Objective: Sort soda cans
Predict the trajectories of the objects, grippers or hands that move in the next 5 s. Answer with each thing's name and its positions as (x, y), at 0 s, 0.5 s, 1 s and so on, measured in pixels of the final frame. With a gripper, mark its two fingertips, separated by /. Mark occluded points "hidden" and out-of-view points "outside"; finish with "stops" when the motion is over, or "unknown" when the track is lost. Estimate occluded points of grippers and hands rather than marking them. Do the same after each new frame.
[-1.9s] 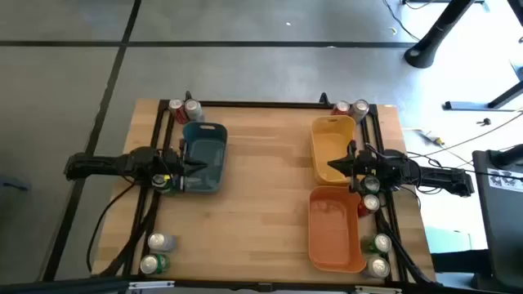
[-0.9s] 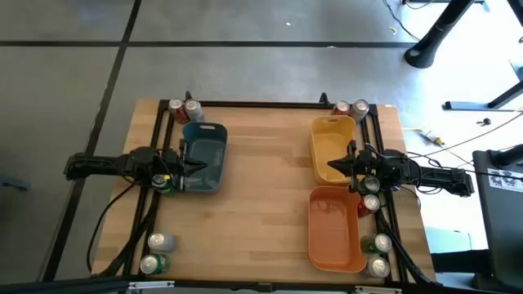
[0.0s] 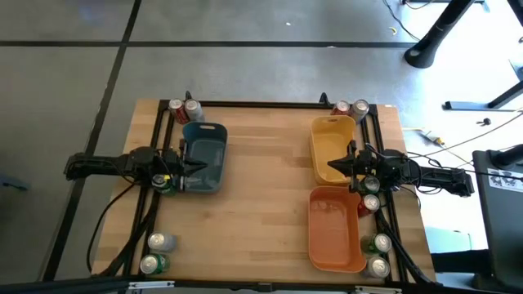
robot's left gripper: (207, 165)/(207, 166) (207, 163)/(207, 164) (206, 163)/(206, 163) (204, 161)/(204, 161) (199, 141)/(199, 141) (195, 110)/(196, 110) (192, 73)/(193, 73) (195, 65)/(196, 66) (196, 67)/(202, 70) (190, 77)/(202, 82) (193, 93)/(205, 99)
robot's right gripper: (328, 164)/(328, 164) (328, 164)/(328, 164) (328, 164)/(328, 163) (329, 155)/(329, 155) (332, 146)/(332, 146) (333, 143)/(333, 143) (333, 143)/(333, 143) (331, 146)/(331, 146) (330, 148)/(331, 148) (328, 151)/(329, 151) (327, 151)/(327, 151)

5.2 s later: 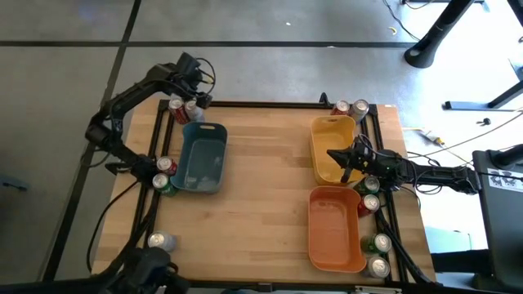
silver soda can: (195, 112) (195, 112) (195, 112) (195, 112) (195, 112) (195, 112) (195, 112) (195, 112) (197, 110) (203, 112) (210, 126)
robot's left gripper: (192, 96)/(203, 102) (189, 98)/(200, 105) (189, 101)/(200, 108) (189, 101)/(200, 109) (189, 101)/(200, 109) (189, 108)/(201, 117) (191, 108)/(203, 116) (192, 108)/(202, 116) (191, 99)/(201, 107) (196, 99)/(205, 107) (203, 114)/(212, 124)

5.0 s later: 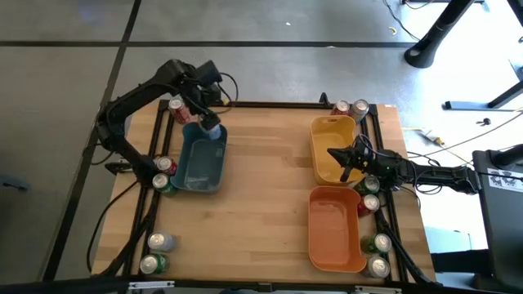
silver soda can: (210, 127) (207, 136) (200, 143) (198, 142) (197, 140) stops
robot's left gripper: (204, 115)/(212, 125) (202, 123)/(210, 135) (195, 134)/(204, 145) (191, 132)/(202, 141) (191, 131)/(201, 140) (190, 128)/(202, 139) (187, 122)/(201, 136) (198, 127)/(209, 141) (203, 152)/(212, 168) (190, 188)/(201, 204) (167, 218)/(181, 233)

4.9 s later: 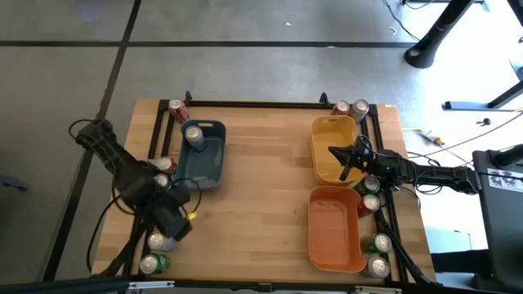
silver soda can: (162, 243) hidden hidden hidden hidden hidden hidden hidden (197, 195) (210, 164) (215, 140)
robot's left gripper: (171, 213)/(185, 229) (154, 228)/(170, 242) (152, 237)/(169, 250) (153, 236)/(169, 249) (149, 231)/(166, 244) (151, 236)/(167, 248) (154, 236)/(167, 246) (159, 227)/(171, 237) (179, 193)/(192, 205) (196, 152)/(208, 163) (205, 127)/(215, 139)

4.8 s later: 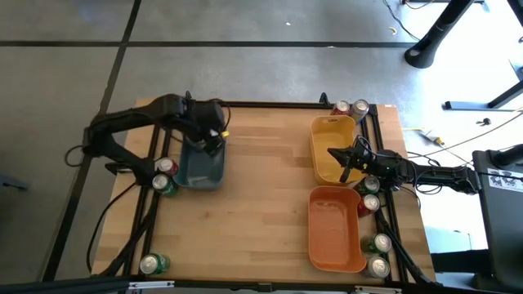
robot's left gripper: (204, 133)/(215, 144) (206, 125)/(213, 139) (212, 130)/(215, 144) (212, 136)/(214, 150) (214, 131)/(216, 148) (214, 127)/(217, 145) (217, 112)/(222, 131) (224, 116)/(232, 136) (228, 122)/(235, 141) stops
robot's right gripper: (328, 150)/(328, 150) (328, 150)/(328, 150) (328, 150)/(328, 150) (328, 150)/(328, 150) (328, 150)/(328, 150) (328, 150)/(328, 149) (329, 146)/(329, 146) (348, 119)/(354, 114) (351, 92)/(368, 85) (352, 99)/(365, 90) (354, 102)/(363, 90)

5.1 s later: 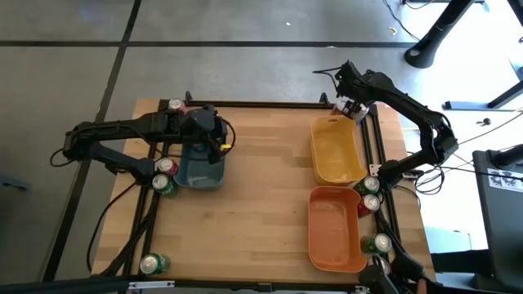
robot's right gripper: (356, 103)/(364, 90) (356, 109)/(363, 96) (356, 111)/(362, 98) (357, 110)/(362, 98) (343, 108)/(350, 95) (333, 140)/(339, 127) (333, 178)/(340, 164) (347, 224)/(356, 210) (366, 280)/(374, 265) (374, 284)/(381, 267) (375, 280)/(382, 263)

